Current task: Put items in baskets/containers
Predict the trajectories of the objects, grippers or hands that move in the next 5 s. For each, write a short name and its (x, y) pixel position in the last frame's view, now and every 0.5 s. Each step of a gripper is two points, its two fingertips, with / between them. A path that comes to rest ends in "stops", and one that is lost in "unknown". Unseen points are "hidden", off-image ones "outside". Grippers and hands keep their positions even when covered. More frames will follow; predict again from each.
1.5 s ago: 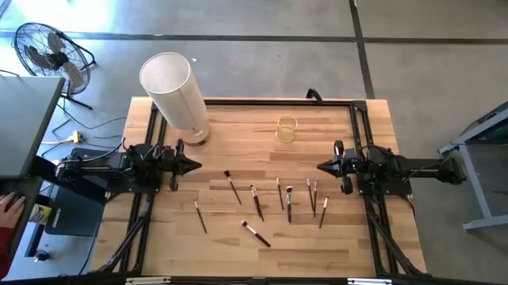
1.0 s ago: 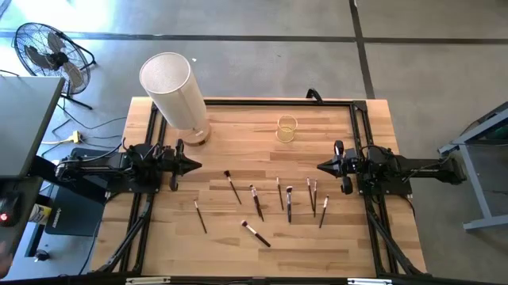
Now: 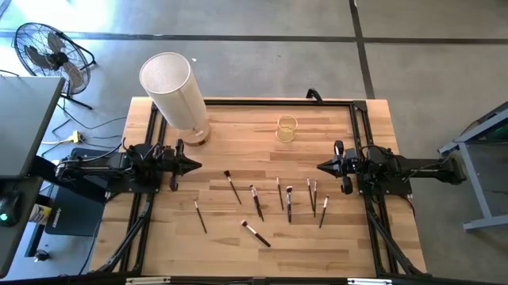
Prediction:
thin black makeup brush: (200, 216) (200, 216) (200, 216) (200, 216) (200, 216) (200, 216) (200, 216) (200, 216) (212, 208) (227, 197) (243, 188)
robot's left gripper: (202, 166)/(202, 166) (202, 162)/(202, 162) (201, 164)/(201, 164) (226, 165)/(226, 165) (191, 189)/(192, 190) (191, 200)/(197, 199) (192, 199)/(198, 198) (195, 196)/(196, 196) (208, 192)/(208, 192) (224, 181)/(224, 181) (236, 180)/(236, 180)

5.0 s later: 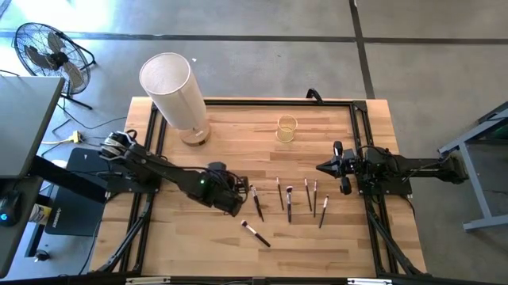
thin black makeup brush: (243, 188) (256, 164) (269, 141) (278, 127) (280, 127) stops
robot's left gripper: (236, 180)/(236, 180) (250, 167)/(250, 167) (274, 131)/(274, 131) (277, 106)/(277, 106) (283, 106)/(283, 106) (286, 113)/(289, 115) (294, 146)/(295, 148) (275, 197)/(275, 197) (235, 194)/(235, 194) (213, 181)/(213, 181) (210, 176)/(210, 176)
robot's right gripper: (317, 168)/(317, 168) (317, 168)/(317, 168) (317, 168)/(317, 168) (317, 168)/(317, 168) (317, 168)/(317, 168) (317, 168)/(317, 168) (317, 168)/(317, 168) (317, 168)/(317, 168) (314, 159)/(314, 159) (323, 163)/(323, 163) (328, 189)/(328, 189)

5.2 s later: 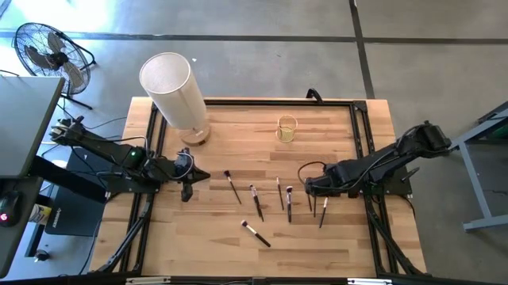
small makeup brush with silver ferrule: (324, 211) (324, 211) (324, 211) (324, 211) (325, 211) (319, 195) (308, 145) (293, 120) (287, 122) stops
robot's left gripper: (210, 176)/(210, 176) (210, 176)/(210, 176) (210, 176)/(210, 176) (210, 176)/(210, 176) (210, 176)/(210, 176) (211, 176)/(211, 176) (216, 171)/(216, 171) (223, 166)/(223, 166) (220, 156)/(224, 161) (229, 159)/(234, 164) (228, 173)/(235, 172)
robot's right gripper: (327, 194)/(327, 194) (329, 196)/(329, 196) (329, 196)/(329, 196) (327, 196)/(333, 197) (325, 198)/(329, 198) (316, 180)/(316, 180) (309, 134)/(309, 134) (287, 99)/(287, 99) (291, 107)/(293, 104) (312, 145)/(313, 145) (326, 173)/(327, 173)

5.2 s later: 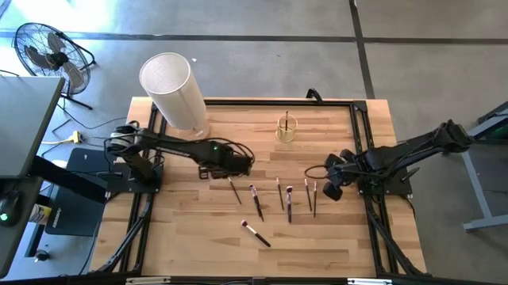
slim brush with wide black head: (233, 187) (233, 187) (233, 187) (236, 188) (271, 157) (303, 133) (301, 117) (289, 113) (285, 118) (283, 123) (283, 123)
robot's left gripper: (226, 173)/(233, 172) (225, 173)/(231, 172) (226, 178)/(230, 177) (236, 174)/(236, 174) (271, 153)/(271, 153) (312, 120)/(312, 120) (308, 112)/(308, 112) (291, 103)/(292, 104) (293, 110)/(296, 114) (298, 134)/(301, 139) (262, 186)/(262, 186)
robot's right gripper: (326, 178)/(326, 177) (326, 183)/(326, 183) (325, 183)/(325, 183) (325, 183)/(325, 183) (324, 183)/(324, 183) (323, 182)/(323, 182) (321, 175)/(321, 175) (321, 171)/(321, 171) (321, 171)/(321, 171) (324, 172)/(324, 172) (316, 173)/(316, 173)

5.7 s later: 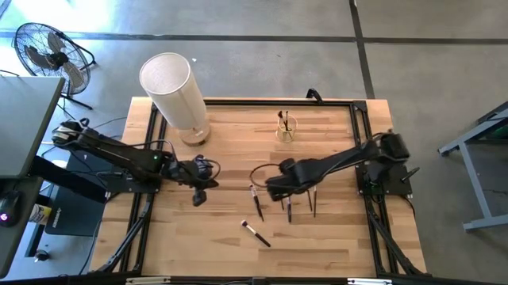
thick makeup brush with silver ferrule: (289, 204) (290, 187) (291, 170) (293, 147) (296, 111) (291, 119) (287, 124) stops
thick makeup brush with silver ferrule: (256, 234) (256, 234) (256, 234) (256, 234) (256, 234) (256, 234) (256, 234) (256, 234) (253, 237) (254, 230) (264, 209)
robot's left gripper: (219, 185)/(219, 185) (214, 188)/(214, 188) (214, 187)/(214, 187) (227, 179)/(228, 180) (248, 168)/(252, 169) (259, 186)/(262, 187) (254, 194)/(258, 194) (244, 219)/(248, 218) (243, 225)/(247, 223) (246, 215)/(247, 214) (255, 199)/(255, 199)
robot's right gripper: (292, 185)/(293, 184) (289, 191)/(294, 190) (290, 181)/(291, 181) (291, 126)/(291, 126) (295, 103)/(295, 103) (291, 109)/(294, 105) (301, 144)/(302, 138) (310, 168)/(310, 165) (312, 171)/(312, 168) (314, 174)/(314, 172) (315, 177)/(315, 174)

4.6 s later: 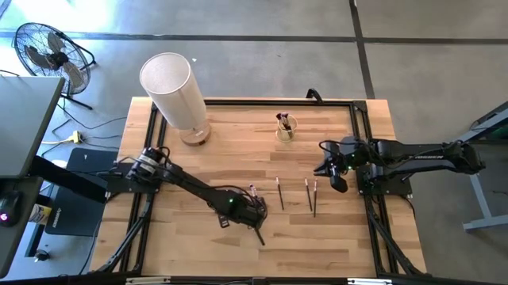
thick makeup brush with silver ferrule: (255, 227) (266, 204) (276, 176) (286, 143) (287, 118) (284, 119) (284, 123) stops
robot's left gripper: (248, 213)/(248, 213) (258, 191)/(258, 191) (291, 155)/(291, 155) (298, 131)/(298, 131) (288, 107)/(288, 107) (284, 108)/(286, 111) (294, 118)/(299, 126) (280, 176)/(281, 177) (245, 174)/(245, 174) (234, 175)/(234, 175) (232, 176)/(232, 176)
robot's right gripper: (315, 175)/(314, 172) (315, 177)/(315, 174) (315, 173)/(314, 171) (312, 149)/(313, 146) (312, 142)/(313, 140) (312, 142)/(313, 141) (311, 148)/(312, 146) (314, 157)/(314, 157) (317, 163)/(317, 163) (316, 179)/(320, 178) (315, 180)/(318, 179)

